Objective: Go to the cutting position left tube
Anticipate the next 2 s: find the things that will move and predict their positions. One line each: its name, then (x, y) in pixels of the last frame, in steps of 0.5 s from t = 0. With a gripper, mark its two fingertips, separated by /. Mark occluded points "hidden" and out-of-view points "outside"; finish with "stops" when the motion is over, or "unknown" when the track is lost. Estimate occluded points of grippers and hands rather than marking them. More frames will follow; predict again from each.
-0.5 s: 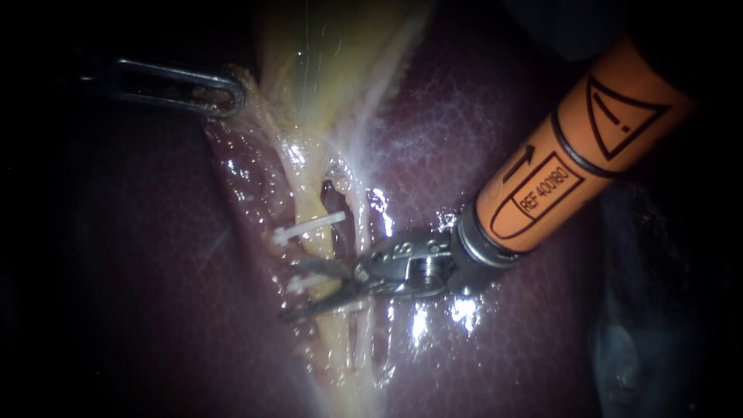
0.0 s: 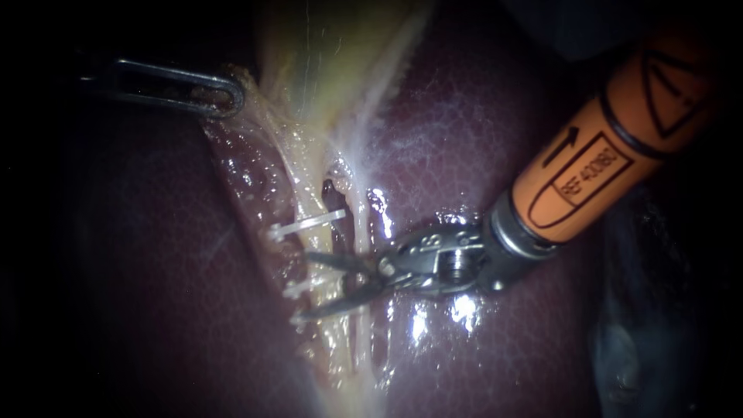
right gripper: (305, 254)/(293, 320) (333, 239)/(334, 303) (332, 230)/(337, 283) (329, 239)/(331, 284) (314, 248)/(305, 287)

